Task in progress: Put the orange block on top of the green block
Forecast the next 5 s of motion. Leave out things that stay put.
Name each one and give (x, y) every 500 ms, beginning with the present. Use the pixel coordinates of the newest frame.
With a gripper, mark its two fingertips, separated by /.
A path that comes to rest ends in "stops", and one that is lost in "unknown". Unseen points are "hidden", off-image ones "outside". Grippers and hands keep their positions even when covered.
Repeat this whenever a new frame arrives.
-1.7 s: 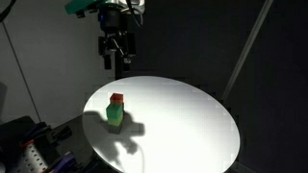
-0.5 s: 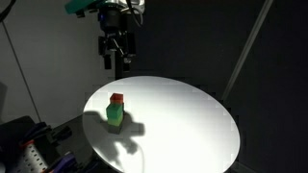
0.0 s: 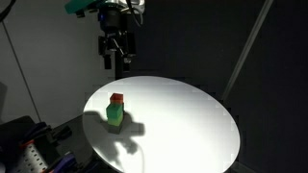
gripper: (125, 72)/(109, 70) (125, 72)/(109, 70) (125, 72)/(109, 70) (125, 71)/(109, 69) (129, 62)/(113, 61) (125, 58)/(109, 55) (123, 59)/(107, 55) (123, 59)/(107, 55) (124, 60)/(107, 56) (121, 65)/(103, 60) (118, 70)/(100, 64)

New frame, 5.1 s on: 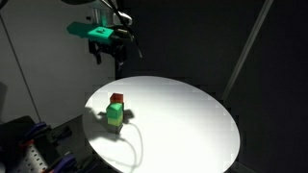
gripper: (118, 70)/(100, 65) (120, 70)/(102, 66) (124, 67)/(106, 64) (127, 69)/(110, 66) (126, 70)/(110, 67) (125, 76)/(109, 72) (126, 82)/(110, 79) (124, 87)/(108, 84) (124, 90)/(108, 87) (124, 94)/(108, 91) (125, 97)/(109, 94)

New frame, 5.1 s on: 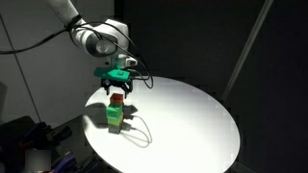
orange block: (116, 100) (116, 100) (117, 99) (117, 94) (117, 89) (117, 86) (116, 88) (115, 90) (113, 92) stops
gripper: (125, 98)/(109, 95) (125, 102)/(108, 98) (121, 102)/(111, 100) (122, 96)/(112, 94) (122, 91)/(111, 90) (122, 88)/(111, 86) (121, 89)/(110, 87) (119, 92)/(107, 90) (118, 95)/(106, 92) stops

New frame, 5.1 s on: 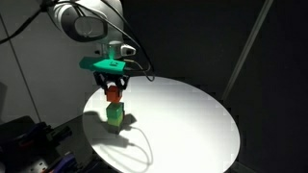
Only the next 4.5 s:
orange block: (114, 94) (113, 97) (113, 99) stops
gripper: (119, 97)/(107, 94) (118, 99)/(107, 97) (118, 100)/(106, 98) (121, 99)/(102, 96) (122, 96)/(102, 93) (120, 90)/(100, 87) (115, 84)/(95, 80) (102, 82)/(85, 76) (86, 78)/(68, 71) (82, 71)/(67, 63)

